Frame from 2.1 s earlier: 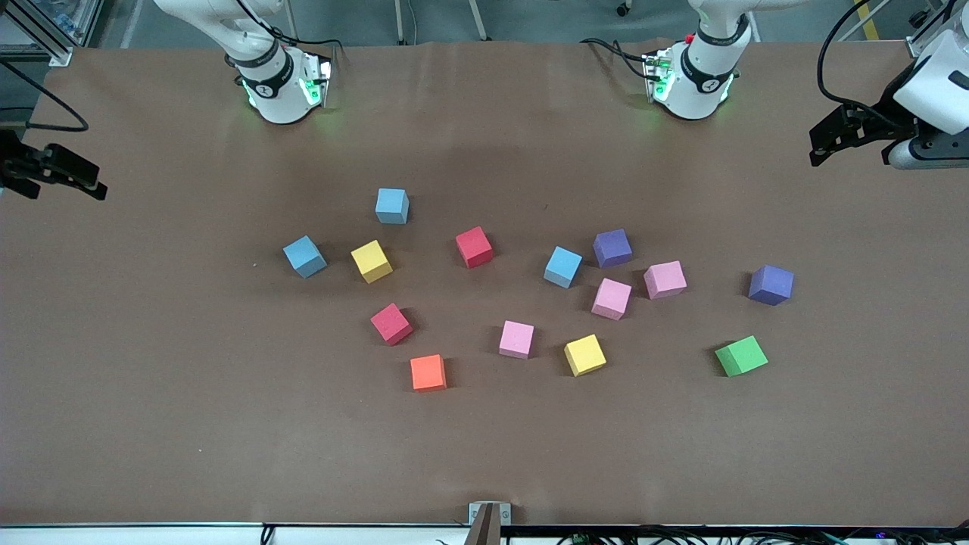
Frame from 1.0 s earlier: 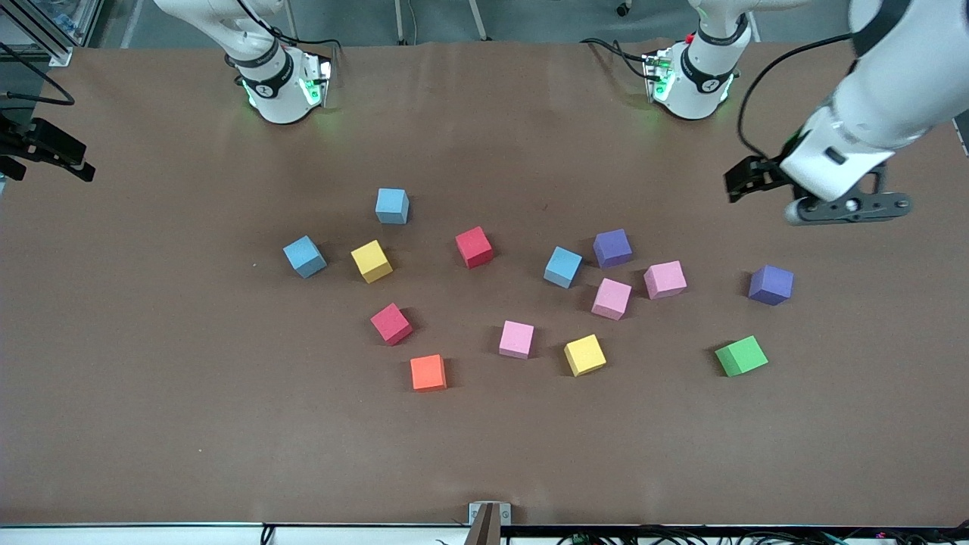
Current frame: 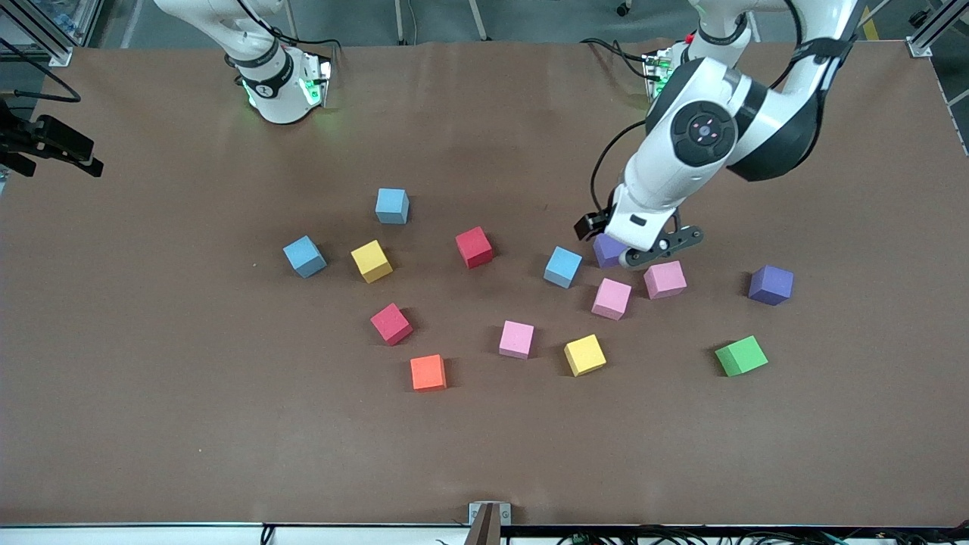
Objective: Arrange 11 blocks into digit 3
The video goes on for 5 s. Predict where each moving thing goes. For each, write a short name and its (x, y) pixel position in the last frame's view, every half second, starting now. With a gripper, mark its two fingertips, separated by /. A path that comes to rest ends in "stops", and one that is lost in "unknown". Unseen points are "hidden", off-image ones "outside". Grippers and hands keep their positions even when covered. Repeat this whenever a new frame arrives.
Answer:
red block: (474, 247) (474, 247) (474, 247) (474, 247) (474, 247) (477, 248) (480, 230) (484, 215) stops
robot's left gripper: (587, 237)/(630, 221) (512, 238)/(552, 224) (468, 237)/(506, 225) (459, 241)/(495, 228) (458, 251)/(493, 237) (460, 250)/(485, 243) (468, 224)/(490, 224) (467, 200)/(488, 202) (478, 215)/(499, 216) (471, 212)/(506, 213) (488, 230)/(529, 225)
robot's right gripper: (38, 172)/(101, 172) (43, 170)/(105, 169) (43, 171)/(105, 168) (40, 173)/(103, 170) (39, 172)/(101, 169) (31, 170)/(95, 167) (24, 171)/(88, 170) (38, 230)/(99, 231) (57, 253)/(115, 255) (100, 252)/(150, 259) (168, 253)/(215, 263)

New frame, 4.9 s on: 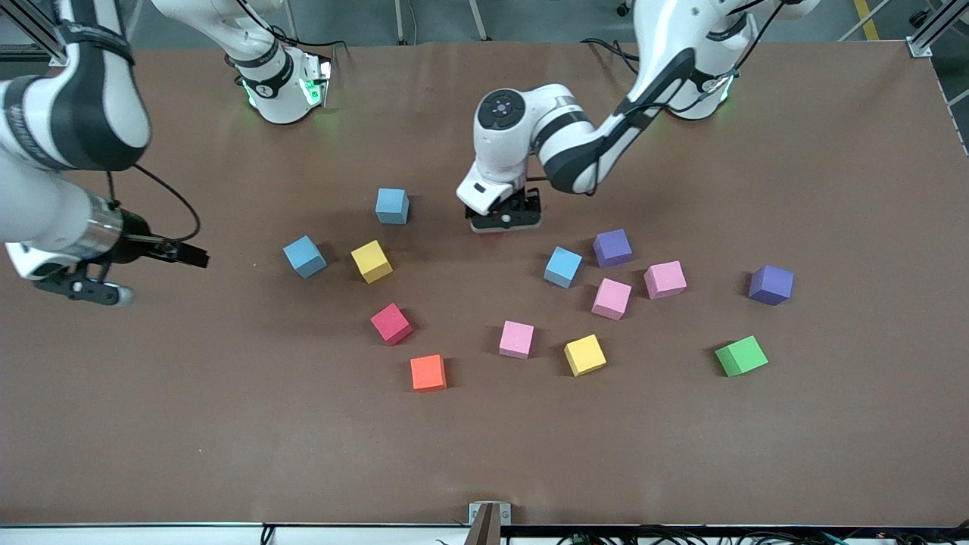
light blue block: (562, 266) (562, 266) (562, 266) (562, 266) (562, 266) (558, 262) (543, 247) (529, 229) (522, 217) stops
light blue block: (392, 206) (392, 206) (392, 206) (392, 206) (392, 206) (393, 206) (396, 207) (396, 212) (394, 219) (397, 222) (410, 223)
robot's left gripper: (481, 223)/(521, 219) (553, 264)/(593, 249) (577, 278)/(605, 248) (567, 284)/(582, 249) (565, 285)/(576, 250) (564, 278)/(570, 256) (551, 257)/(550, 235) (538, 236)/(534, 215) (531, 223)/(528, 202) stops
robot's right gripper: (156, 252)/(203, 262) (242, 258)/(285, 268) (304, 238)/(345, 244) (338, 224)/(376, 228) (366, 207)/(403, 210) (371, 210)/(408, 212) (380, 207)/(412, 209) (385, 207)/(405, 214) (388, 212)/(399, 228) (390, 210)/(396, 229) (408, 215)/(409, 236)

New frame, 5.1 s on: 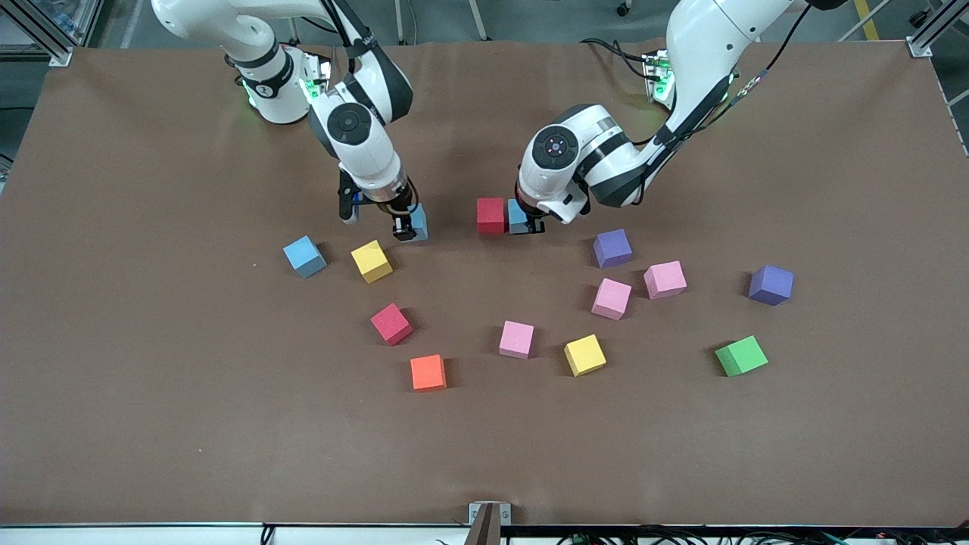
light blue block: (412, 223) (435, 221) (448, 223) (453, 223) (458, 221) stops
robot's left gripper: (530, 225)/(527, 204) (531, 227)/(529, 207) (529, 227)/(527, 207) (524, 226)/(522, 206) (525, 225)/(522, 206) (525, 227)/(522, 204) (527, 232)/(522, 197) (530, 229)/(527, 192) (552, 253)/(556, 212) (571, 294)/(582, 252) (583, 344)/(595, 302)
robot's right gripper: (411, 215)/(412, 235) (433, 214)/(433, 235) (446, 215)/(446, 236) (451, 214)/(450, 234) (456, 214)/(455, 234) (458, 212)/(458, 231) stops

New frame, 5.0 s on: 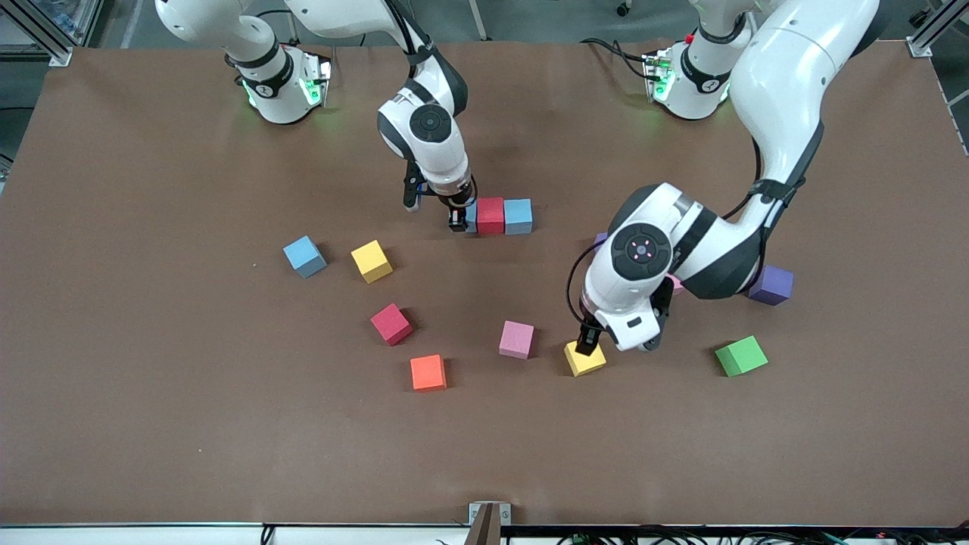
pink block: (516, 339) (516, 339) (516, 339) (516, 339) (516, 339) (519, 340) (533, 349) (552, 351) (572, 344) (594, 333) (604, 328)
robot's left gripper: (583, 344)/(595, 301) (555, 370)/(558, 327) (528, 362)/(531, 321) (523, 355)/(527, 316) (519, 355)/(523, 317) (519, 353)/(522, 329) (535, 361)/(539, 338) (558, 366)/(563, 342) (576, 364)/(583, 339) (596, 348)/(610, 326) (604, 340)/(619, 318)
robot's right gripper: (463, 207)/(463, 227) (463, 207)/(462, 227) (463, 208)/(462, 228) (463, 210)/(462, 230) (464, 210)/(463, 229) (465, 210)/(464, 230) (465, 210)/(464, 231) (465, 202)/(463, 235) (464, 200)/(464, 233) (464, 197)/(464, 231) (457, 185)/(460, 220)

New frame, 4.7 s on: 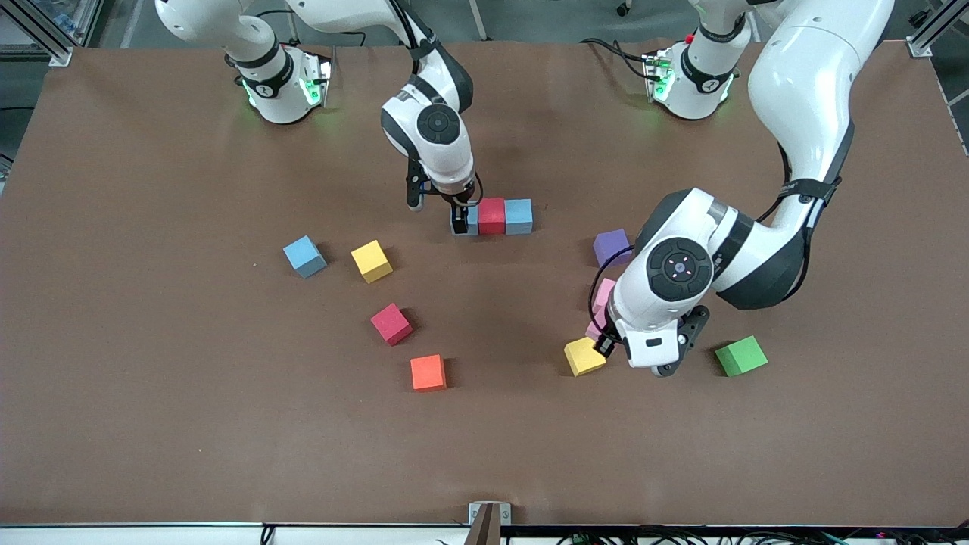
yellow block: (371, 260) (371, 260) (371, 260) (371, 260) (371, 260) (371, 260) (371, 260) (386, 258) (414, 256) (451, 255) (460, 245)
robot's right gripper: (463, 193)/(463, 227) (448, 190)/(456, 225) (398, 219)/(415, 253) (354, 237)/(375, 269) (345, 246)/(365, 277) (353, 246)/(371, 276) (357, 246)/(375, 274) (366, 252)/(379, 269) (404, 248)/(421, 260) (440, 253)/(461, 256) (449, 248)/(470, 249)

